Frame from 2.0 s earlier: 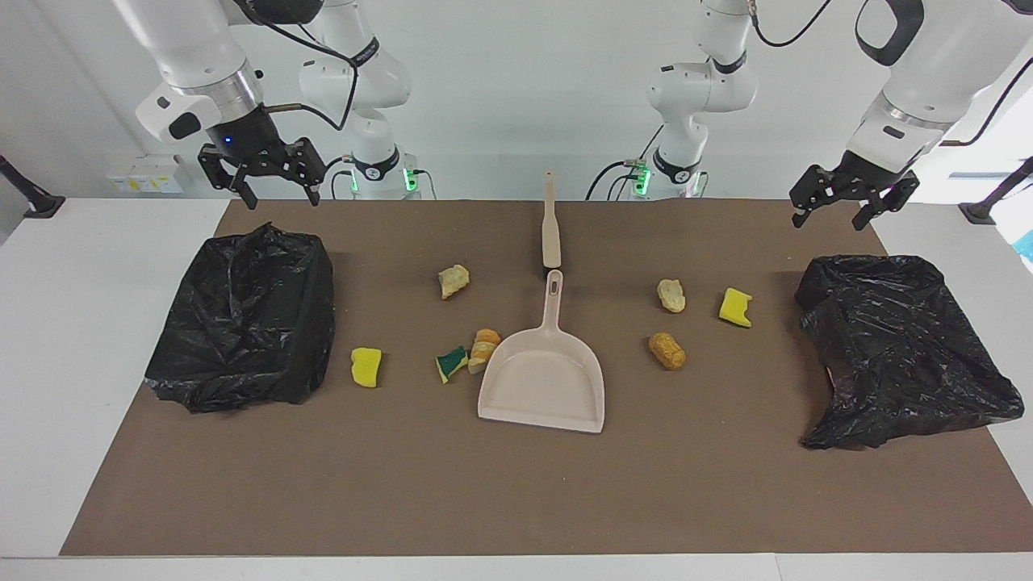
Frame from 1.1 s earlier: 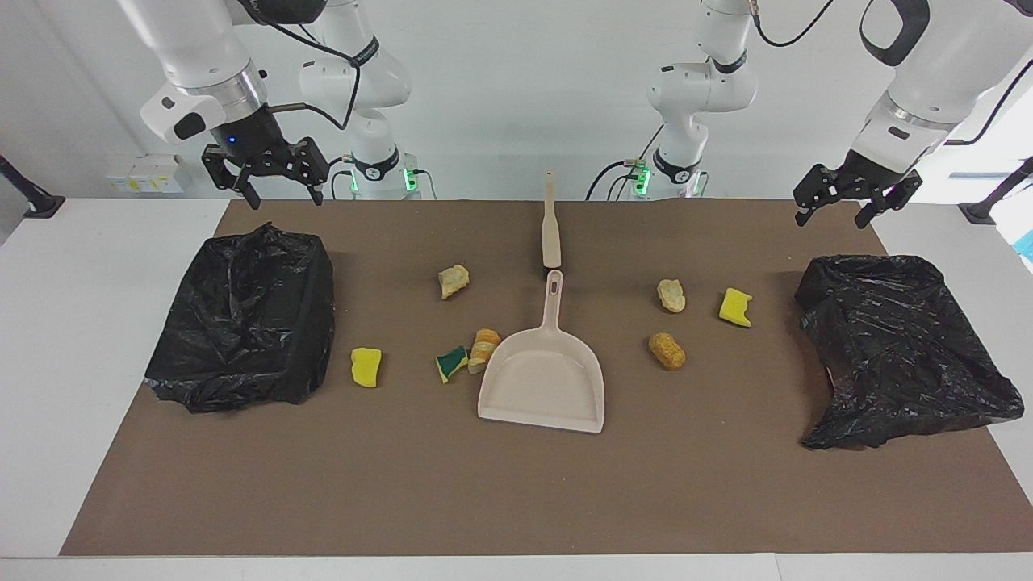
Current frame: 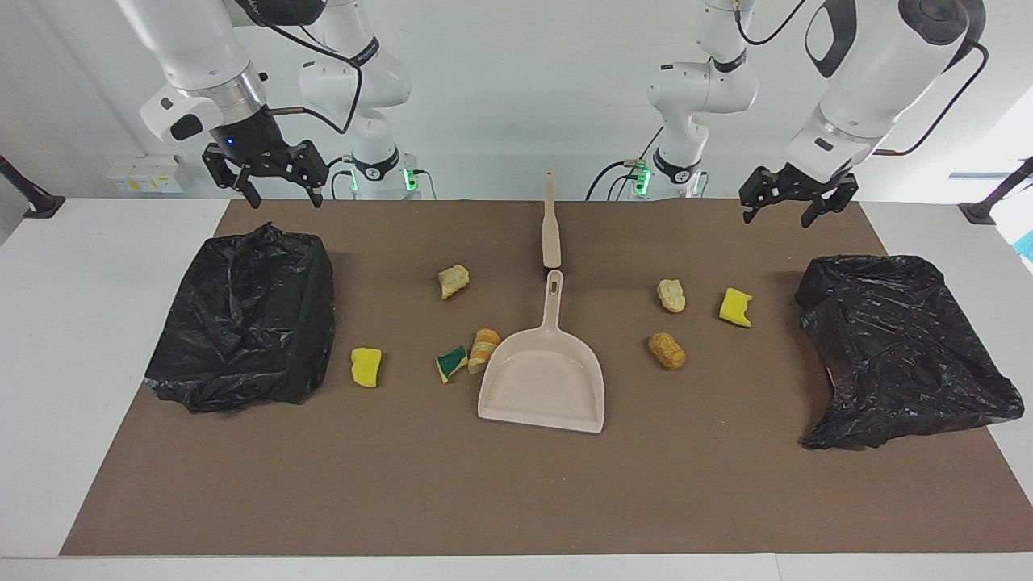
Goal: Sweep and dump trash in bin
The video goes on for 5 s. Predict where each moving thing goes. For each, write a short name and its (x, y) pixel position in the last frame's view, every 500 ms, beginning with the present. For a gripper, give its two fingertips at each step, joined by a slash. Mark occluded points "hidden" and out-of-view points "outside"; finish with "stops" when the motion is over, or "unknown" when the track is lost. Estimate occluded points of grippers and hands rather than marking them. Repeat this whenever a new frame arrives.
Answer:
beige dustpan: (542, 368) (542, 368) (542, 368) (542, 368) (542, 368) (542, 368) (542, 368) (545, 367) (557, 364) (581, 361) (583, 359)
beige hand brush: (550, 229) (550, 229) (550, 229) (550, 229) hidden hidden hidden (605, 261) (658, 280) (723, 295) (769, 295)
robot's left gripper: (719, 215)/(770, 217) (646, 201)/(696, 206) (582, 193)/(626, 200) (537, 196)/(576, 201) (532, 199)/(568, 204) (542, 204)/(557, 207) (553, 213)/(563, 214) (595, 236)/(606, 235) (646, 245)/(657, 245) (713, 262)/(726, 260) (759, 258)/(770, 256)
robot's right gripper: (265, 204)/(321, 204) (299, 225)/(356, 226) (369, 271)/(423, 272) (457, 306)/(507, 308) (518, 318)/(565, 319) (529, 319)/(574, 319) (536, 317)/(574, 317) (547, 316)/(561, 317) (551, 311)/(566, 311) (544, 314)/(558, 308) (525, 314)/(536, 304)

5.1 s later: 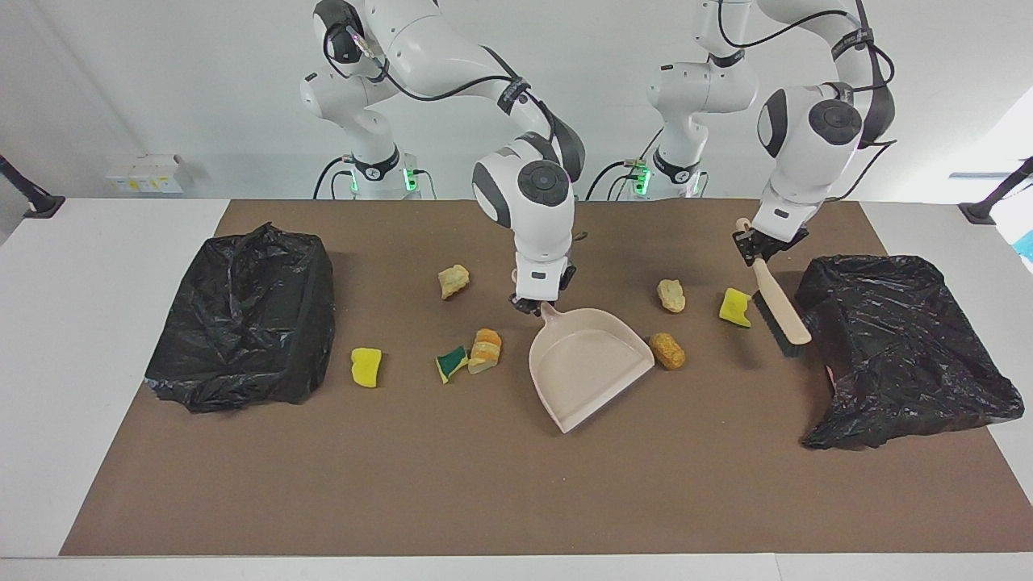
beige dustpan: (583, 358) (575, 349) (556, 334) (555, 323) (556, 322) (557, 321) (557, 321) (557, 321) (556, 324) (554, 327) (520, 330)
beige hand brush: (775, 295) (773, 285) (724, 281) (616, 286) (599, 292) (648, 306) (697, 320) (674, 321) (655, 317) stops
notched yellow sponge piece: (736, 307) (736, 307) (710, 309) (606, 328) (556, 333) (546, 334) (546, 334) (546, 334) (544, 336) (543, 340) (509, 343)
small bread piece: (671, 295) (671, 295) (671, 295) (590, 303) (549, 308) (542, 308) (543, 308) (544, 308) (543, 311) (541, 314) (511, 316)
golden brown bread roll: (667, 350) (667, 350) (667, 350) (661, 354) (660, 355) (660, 355) (658, 353) (636, 347) (606, 338) (578, 329) (543, 330)
robot's left gripper: (755, 257)/(766, 254) (717, 255)/(727, 251) (654, 258)/(664, 253) (587, 263)/(597, 261) (569, 259)/(580, 258) (623, 273)/(634, 271) (688, 287)/(699, 286) (670, 287)/(682, 287) (613, 268)/(624, 272) (637, 274)/(648, 275) (649, 278)/(661, 277)
robot's right gripper: (523, 314)/(533, 303) (505, 317)/(511, 305) (500, 322)/(500, 309) (501, 322)/(500, 309) (503, 320)/(503, 307) (503, 320)/(502, 307) (503, 320)/(502, 307) (503, 320)/(502, 307) (502, 320)/(502, 307) (502, 323)/(502, 310) (467, 331)/(469, 318)

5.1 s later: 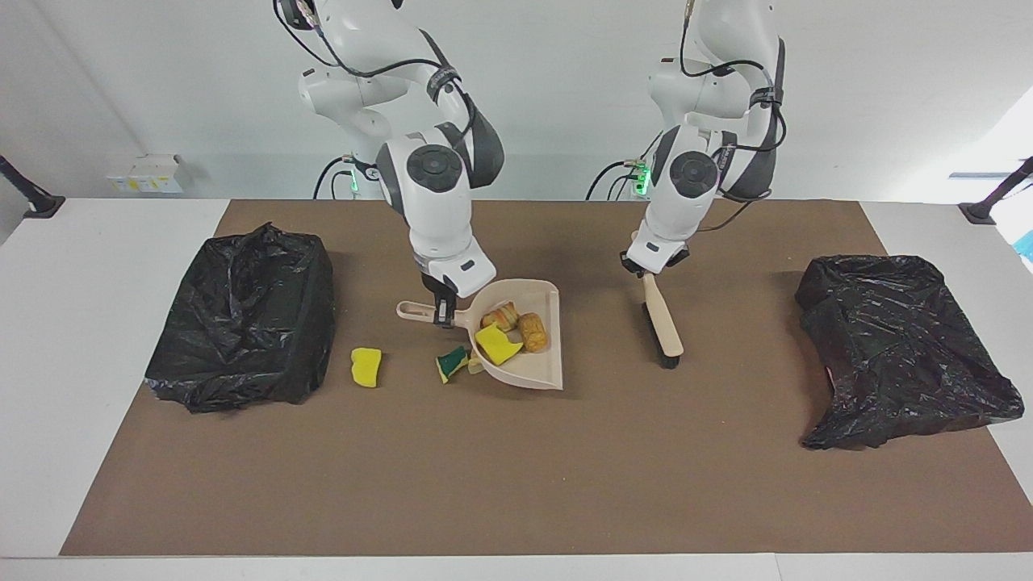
beige dustpan: (508, 331) (415, 316) (320, 299) (244, 277) (216, 269) (205, 273) (205, 274) (207, 274) (202, 267) (192, 247) (193, 236)
beige hand brush: (660, 313) (606, 279) (565, 255) stops
notched yellow sponge piece: (497, 344) (403, 331) (306, 315) (230, 293) (205, 286) (200, 289) (203, 288) (217, 289) (231, 286) (237, 320) (236, 345)
small bread piece: (500, 316) (411, 303) (321, 287) (249, 266) (217, 258) (206, 262) (211, 262) (237, 268) (267, 277) (265, 284) (263, 287)
golden brown bread roll: (533, 331) (441, 318) (345, 301) (269, 278) (245, 270) (242, 276) (245, 278) (265, 284) (290, 289) stops
robot's left gripper: (639, 275)/(650, 273) (575, 250)/(585, 248) (548, 225)/(558, 224) (549, 247)/(584, 239) (608, 291)/(647, 282) (703, 314)/(746, 308) (781, 284)/(829, 282) (788, 246)/(841, 246) (784, 235)/(837, 237) stops
robot's right gripper: (449, 327)/(451, 314) (356, 314)/(359, 300) (252, 297)/(259, 282) (171, 274)/(178, 261) (132, 267)/(138, 253) (137, 271)/(139, 257) (131, 260)/(135, 246) (144, 254)/(148, 240) (144, 244)/(146, 230) (136, 211)/(140, 197) (138, 189)/(143, 176)

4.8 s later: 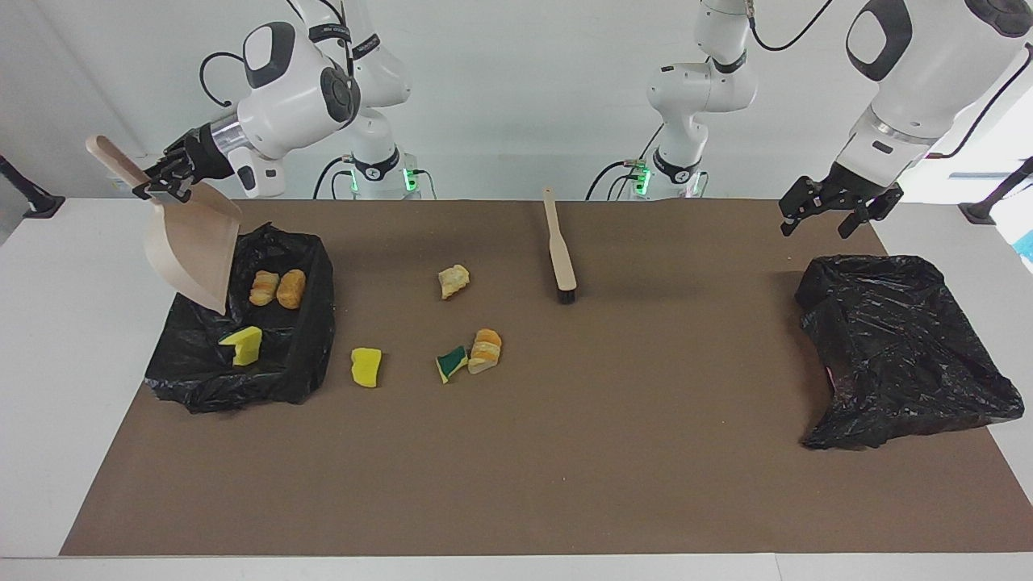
beige dustpan: (186, 236) (200, 237) (263, 276) (362, 328) (455, 375) (516, 400) (544, 409) (564, 398) (575, 392) stops
robot's left gripper: (788, 232)/(841, 233) (788, 232)/(841, 233) (788, 232)/(841, 233) (788, 232)/(841, 233) (788, 232)/(841, 233) (788, 232)/(841, 233) (788, 232)/(841, 233) (788, 232)/(842, 233) (785, 232)/(838, 233) (769, 230)/(824, 233) (762, 242)/(817, 246)
robot's right gripper: (138, 193)/(143, 180) (146, 189)/(153, 177) (203, 230)/(215, 220) (309, 272)/(325, 265) (426, 314)/(443, 310) (509, 342)/(525, 342) (553, 344)/(569, 345) (568, 337)/(583, 337) (564, 337)/(580, 335) (557, 338)/(584, 335) (552, 312)/(588, 308)

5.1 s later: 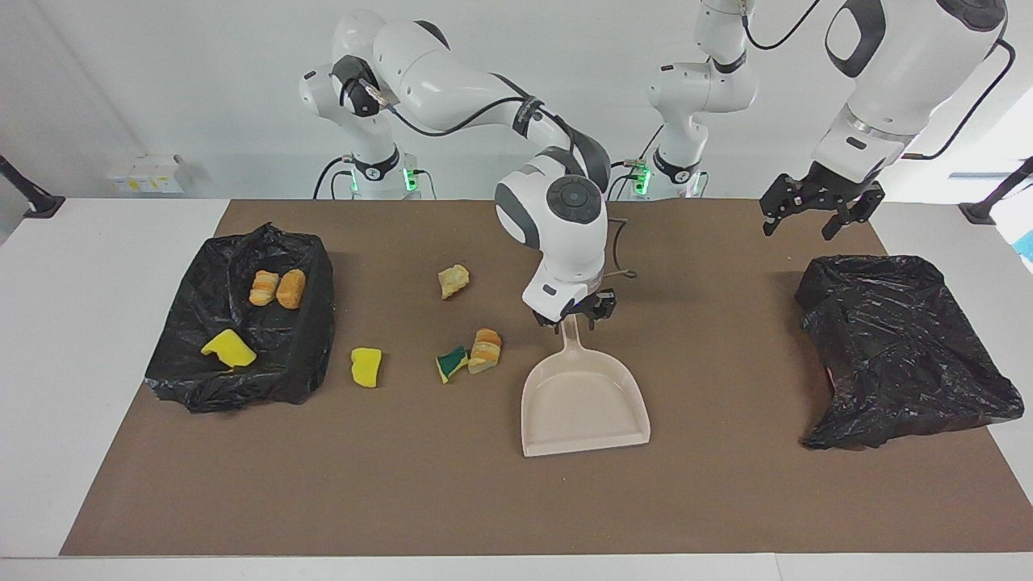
beige dustpan: (583, 392) (583, 392) (583, 392) (583, 392) (583, 392) (585, 391) (594, 390) (611, 389) (598, 367) (581, 351) (566, 340)
beige hand brush: hidden (560, 253) (560, 253) (560, 253) (560, 253) (556, 250) (532, 245) (471, 260) (390, 314) (349, 331) (341, 334)
robot's left gripper: (759, 245)/(814, 250) (728, 285)/(781, 287) (644, 324)/(694, 324) (570, 335)/(618, 336) (545, 327)/(587, 327) (558, 319)/(581, 318) (574, 318)/(589, 317) (611, 308)/(626, 311) (636, 296)/(649, 303) (637, 295)/(647, 305) (627, 292)/(635, 303)
robot's right gripper: (548, 305)/(587, 301) (540, 238)/(577, 234) (537, 213)/(570, 208) (536, 208)/(567, 204) (541, 209)/(561, 206) (547, 209)/(557, 207) (528, 199)/(539, 199) (473, 212)/(485, 213) (396, 260)/(409, 262) (354, 274)/(366, 276) (346, 279)/(359, 281)

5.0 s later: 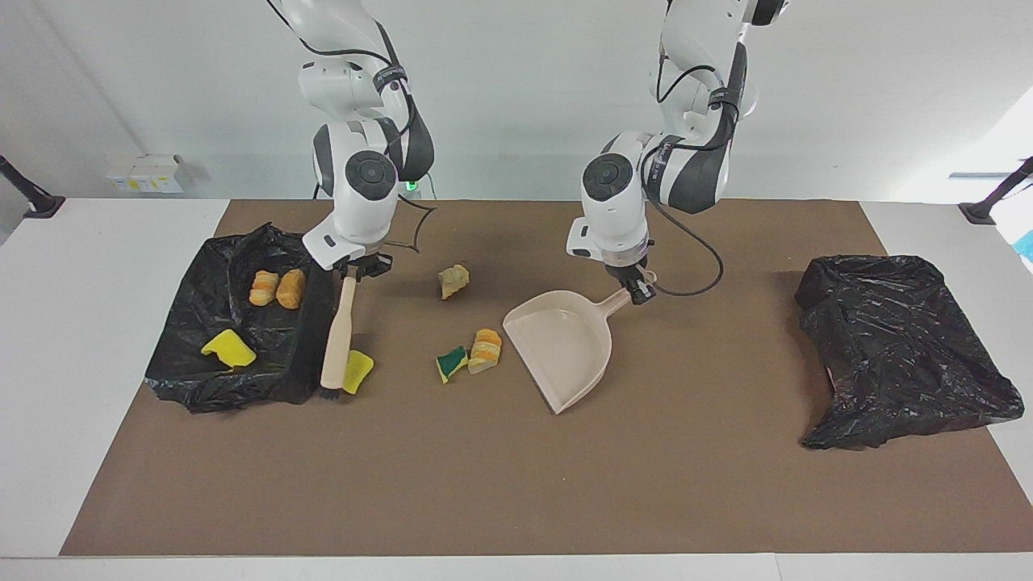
beige dustpan: (566, 341) (560, 331) (560, 328) (555, 322) (555, 308) (555, 298) (555, 296) (557, 294) (556, 295) (556, 299) (566, 313)
beige hand brush: (339, 334) (397, 327) (444, 318) (518, 304) (513, 279) (503, 268) (434, 262) (418, 263) (466, 267) (530, 272) (534, 257)
yellow sponge piece: (355, 371) (405, 359) (456, 346) (534, 320) (533, 302) (528, 298) (530, 296) (531, 294) (537, 295) (548, 298) (552, 310)
green and yellow sponge piece: (452, 363) (453, 363) (474, 365) (536, 358) (529, 343) (518, 330) (517, 327) (518, 325) (528, 325) (548, 328) (568, 342)
striped croissant piece: (484, 349) (485, 349) (502, 350) (563, 338) (556, 327) (548, 321) (547, 319) (548, 317) (551, 316) (556, 318) (560, 332)
pale bread chunk: (454, 281) (454, 281) (454, 281) (454, 281) (454, 281) (454, 281) (454, 281) (454, 281) (487, 279) (545, 277) (552, 284)
robot's right gripper: (346, 278)/(359, 281) (398, 271)/(411, 272) (473, 258)/(485, 255) (492, 248)/(503, 244) (494, 215)/(505, 212) (477, 210)/(488, 210) (424, 211)/(436, 214) (430, 214)/(441, 215) (488, 222)/(499, 220) (518, 225)/(530, 222) (514, 203)/(526, 200)

